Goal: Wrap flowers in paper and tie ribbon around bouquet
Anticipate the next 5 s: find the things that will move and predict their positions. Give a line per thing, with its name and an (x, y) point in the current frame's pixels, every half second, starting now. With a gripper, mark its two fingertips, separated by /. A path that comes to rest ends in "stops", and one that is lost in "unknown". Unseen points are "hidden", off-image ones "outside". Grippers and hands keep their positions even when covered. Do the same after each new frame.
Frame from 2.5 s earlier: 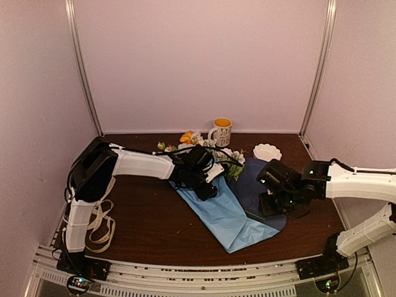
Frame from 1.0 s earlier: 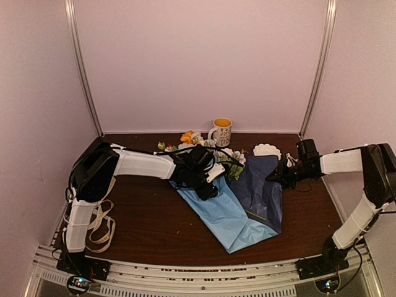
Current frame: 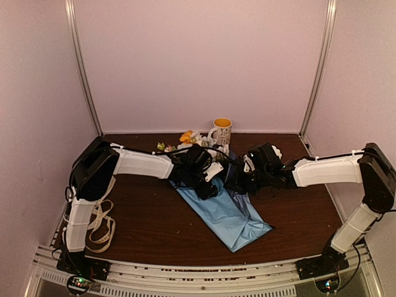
blue wrapping paper: (222, 202) (220, 202) (209, 204) (206, 205) (205, 206) (204, 206) (204, 206) (204, 205) stops
artificial flower bouquet: (206, 168) (207, 168) (201, 167) (198, 166) stops
robot's left gripper: (209, 185)/(216, 195) (202, 180)/(210, 189) (197, 172)/(206, 178) (199, 174)/(208, 181) (195, 171)/(204, 176) (187, 161)/(197, 167) (189, 169)/(198, 173) (188, 170)/(196, 173) (191, 171)/(193, 172) (188, 173)/(188, 173) (188, 176)/(188, 176)
robot's right gripper: (224, 187)/(224, 187) (222, 196)/(222, 196) (216, 184)/(216, 184) (205, 181)/(205, 181) (198, 195)/(200, 195) (192, 195)/(202, 198) (184, 193)/(200, 197) (181, 188)/(197, 192) (181, 188)/(195, 192) (199, 191)/(217, 190) (225, 232)/(248, 224)

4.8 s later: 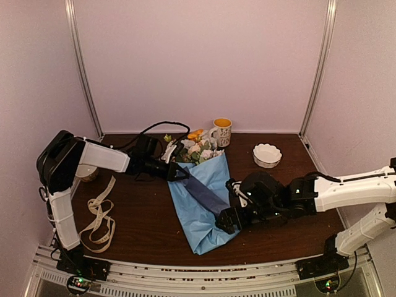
blue wrapping paper: (204, 202) (204, 202) (203, 201) (198, 200) (196, 200) (196, 200) (196, 200) (195, 201) (190, 201) (193, 203) (193, 203)
robot's left gripper: (188, 176)/(188, 176) (188, 177)/(188, 177) (186, 177)/(186, 177) (186, 182)/(187, 182) (183, 179)/(184, 179) (184, 179)/(184, 179) (184, 179)/(184, 179) (184, 179)/(184, 179) (181, 178)/(186, 179) (172, 163)/(181, 163) (183, 177)/(193, 178)
robot's right gripper: (216, 224)/(238, 217) (224, 232)/(247, 225) (232, 230)/(235, 229) (227, 239)/(229, 237) (214, 224)/(229, 212) (201, 213)/(208, 210) (204, 208)/(217, 203) (211, 213)/(211, 213) (192, 221)/(192, 221) (198, 229)/(198, 229) (196, 229)/(196, 229)

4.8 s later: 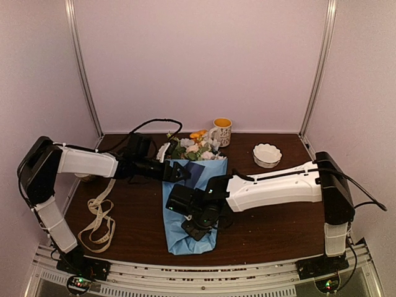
blue wrapping paper: (193, 203) (194, 203) (194, 203) (193, 203) (188, 201) (187, 200) (187, 200) (189, 200) (191, 197) stops
robot's left gripper: (180, 175)/(190, 175) (183, 180)/(195, 183) (183, 184)/(194, 190) (183, 185)/(183, 186) (175, 195)/(175, 195) (175, 196)/(176, 196) (174, 196)/(174, 196) (166, 186)/(174, 187) (154, 203)/(164, 204) (172, 203)/(182, 207) (176, 202)/(186, 206)
robot's right gripper: (196, 228)/(196, 228) (197, 229)/(197, 229) (197, 228)/(197, 228) (197, 227)/(197, 227) (194, 227)/(204, 216) (189, 242)/(205, 229) (194, 234)/(194, 234) (196, 242)/(196, 242) (196, 243)/(196, 243) (190, 236)/(190, 236) (185, 245)/(185, 245)

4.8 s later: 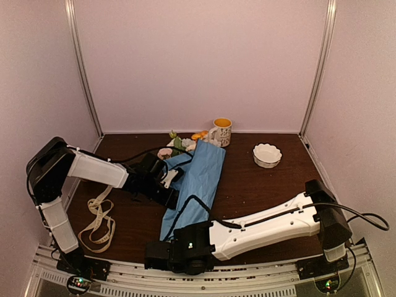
blue wrapping paper: (192, 194) (192, 196) (193, 199) (195, 202) (193, 201) stops
robot's left gripper: (175, 201)/(185, 206) (177, 202)/(187, 206) (178, 201)/(187, 205) (177, 201)/(187, 205) (177, 201)/(187, 206) (178, 200)/(188, 205) (174, 197)/(183, 200) (168, 199)/(177, 201) (161, 193)/(172, 194) (160, 179)/(173, 180) (168, 176)/(177, 176)
robot's right gripper: (186, 238)/(186, 238) (190, 256)/(189, 253) (193, 257)/(192, 233) (203, 225)/(222, 208) (209, 196)/(209, 196) (181, 198)/(181, 198) (190, 208)/(191, 208) (185, 209)/(186, 208) (161, 211)/(183, 209) (160, 211)/(181, 209) (165, 209)/(185, 207)

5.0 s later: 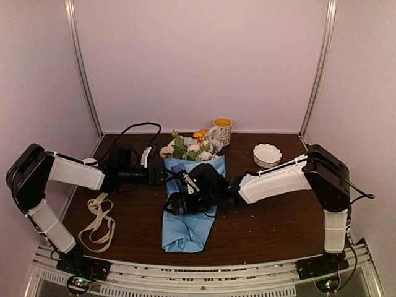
robot's left gripper: (168, 176)/(176, 176) (169, 176)/(176, 175) (178, 175)/(179, 175) (176, 184)/(176, 184) (176, 185)/(176, 185) (176, 186)/(176, 186) (174, 186)/(176, 185) (154, 164)/(164, 162) (160, 172)/(173, 177) (171, 167)/(188, 177) (176, 173)/(179, 175)
robot's right gripper: (164, 209)/(184, 207) (159, 209)/(178, 206) (159, 210)/(178, 207) (174, 198)/(196, 192) (182, 248)/(204, 233) (180, 243)/(194, 231) (182, 242)/(182, 242) (187, 247)/(187, 247) stops

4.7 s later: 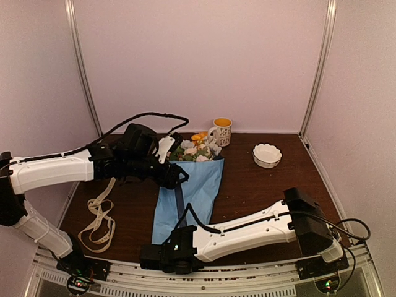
robot's left gripper: (173, 169)/(188, 177) (175, 174)/(176, 174) (164, 188)/(164, 188) (170, 192)/(170, 192) (171, 191)/(171, 191) (172, 191)/(172, 191) (170, 191)/(170, 191) (166, 191)/(166, 191) (167, 189)/(167, 189) (168, 189)/(168, 189) (163, 188)/(168, 189)
robot's right gripper: (187, 248)/(187, 248) (187, 248)/(187, 248) (190, 253)/(190, 240) (193, 247)/(199, 225) (191, 220)/(198, 214) (172, 241)/(177, 236) (177, 248)/(181, 244) (183, 245)/(190, 237) (203, 208)/(224, 209) (187, 200)/(199, 207) (194, 204)/(194, 204)

